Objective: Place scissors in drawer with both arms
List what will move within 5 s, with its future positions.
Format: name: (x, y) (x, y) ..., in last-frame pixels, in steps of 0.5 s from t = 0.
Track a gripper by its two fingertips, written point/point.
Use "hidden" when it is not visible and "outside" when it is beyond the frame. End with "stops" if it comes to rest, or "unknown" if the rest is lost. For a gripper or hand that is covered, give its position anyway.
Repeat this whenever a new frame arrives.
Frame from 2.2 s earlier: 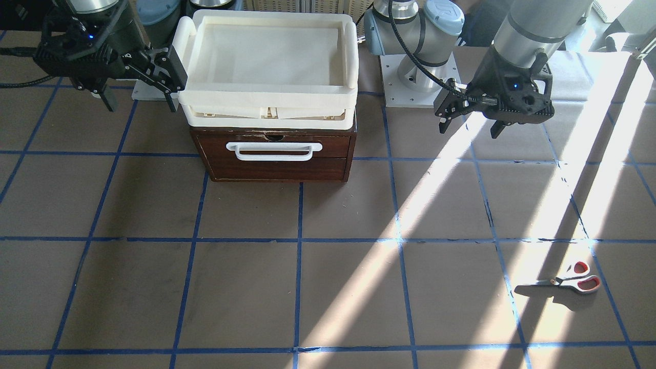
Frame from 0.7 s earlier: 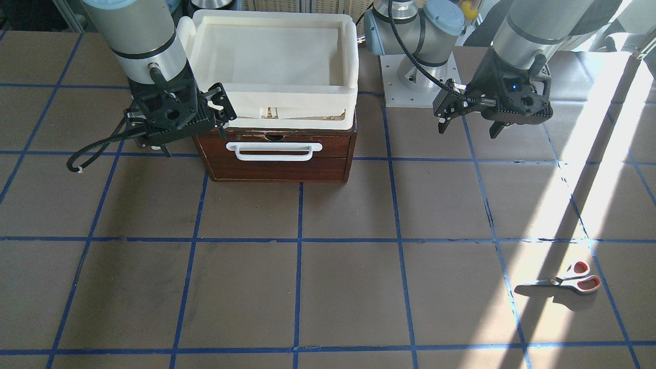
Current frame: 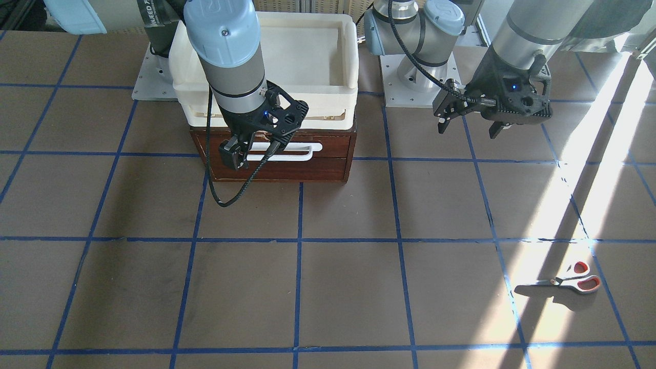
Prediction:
wooden drawer with white handle: (274, 125) (274, 125) (274, 125) (274, 125) (274, 125) (274, 125) (274, 131) (274, 142) (274, 155) (273, 167) (271, 178)
robot's right gripper: (267, 127)/(244, 162) (272, 141)/(262, 180) (272, 149)/(273, 188) (274, 150)/(277, 189) (273, 150)/(276, 187) (273, 153)/(276, 188) (275, 166)/(277, 190) (274, 181)/(276, 203) (272, 199)/(274, 222) (271, 216)/(274, 239) (268, 229)/(270, 256)

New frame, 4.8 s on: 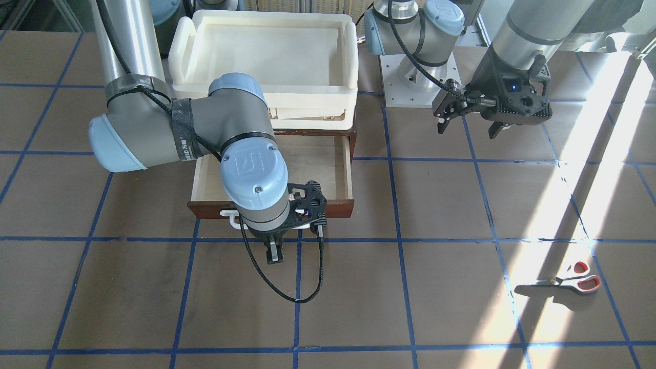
robot's left gripper: (487, 136)/(440, 131) (488, 137)/(442, 132) (489, 137)/(442, 133) (489, 137)/(442, 133) (488, 138)/(442, 133) (489, 142)/(442, 137) (500, 161)/(454, 145) (530, 191)/(488, 167) (547, 209)/(510, 180) (560, 225)/(525, 194) (565, 237)/(533, 204)
robot's right gripper: (272, 224)/(274, 248) (265, 230)/(268, 261) (267, 232)/(269, 264) (271, 232)/(273, 263) (277, 226)/(280, 262) (273, 219)/(275, 261) (249, 185)/(232, 229) (222, 123)/(184, 156) (217, 80)/(165, 93) (203, 57)/(147, 59) (196, 56)/(140, 53)

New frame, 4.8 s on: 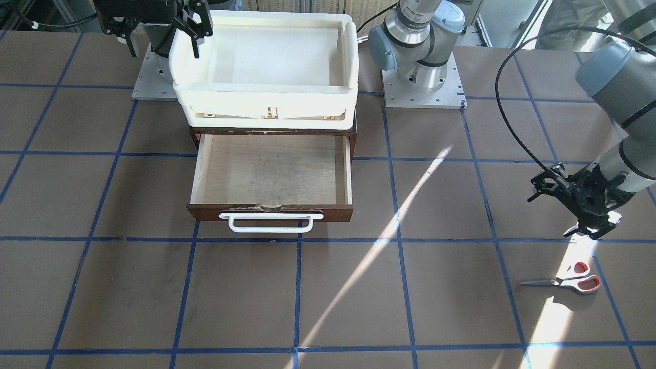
robot's left gripper: (563, 233)/(529, 201) (567, 243)/(536, 209) (575, 252)/(546, 217) (584, 270)/(559, 233) (585, 277)/(565, 240) (579, 283)/(562, 247) (574, 292)/(557, 257) (573, 298)/(556, 263) (569, 298)/(554, 264) (565, 296)/(553, 268) (561, 290)/(554, 276)
robot's right gripper: (196, 55)/(139, 53) (209, 64)/(154, 63) (202, 85)/(147, 83) (197, 107)/(141, 104) (194, 122)/(138, 119) (170, 125)/(112, 121) (169, 125)/(112, 122) (179, 125)/(125, 121) (182, 123)/(127, 118) stops

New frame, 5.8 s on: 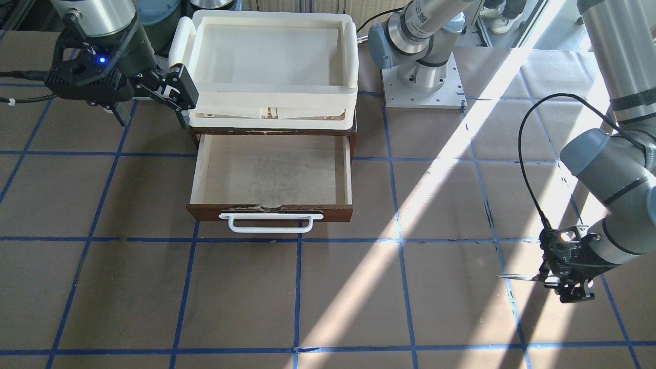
orange and grey scissors: (548, 277) (493, 257) (436, 234) (378, 206) (319, 178) (305, 177) (303, 182) stops
robot's left gripper: (544, 289)/(539, 273) (494, 275)/(490, 258) (417, 243)/(414, 226) (337, 204)/(337, 188) (301, 185)/(301, 170) (300, 181)/(300, 166) (297, 182)/(297, 167) (291, 187)/(290, 156) (306, 178)/(287, 149) (383, 173)/(338, 152) (440, 147)/(391, 138)

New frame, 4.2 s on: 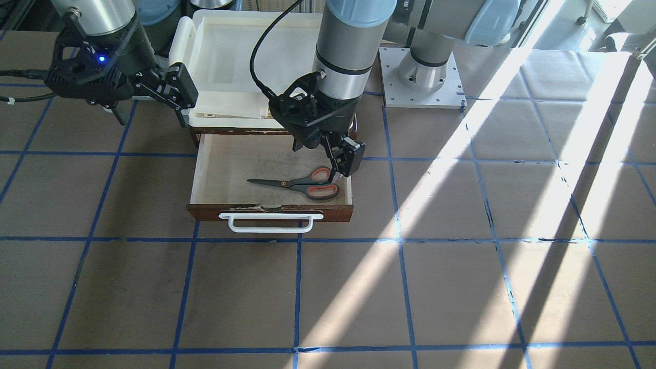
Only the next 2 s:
robot's left gripper: (331, 178)/(299, 151) (412, 160)/(364, 145) (464, 146)/(416, 142) (490, 144)/(442, 145) (491, 143)/(442, 144)

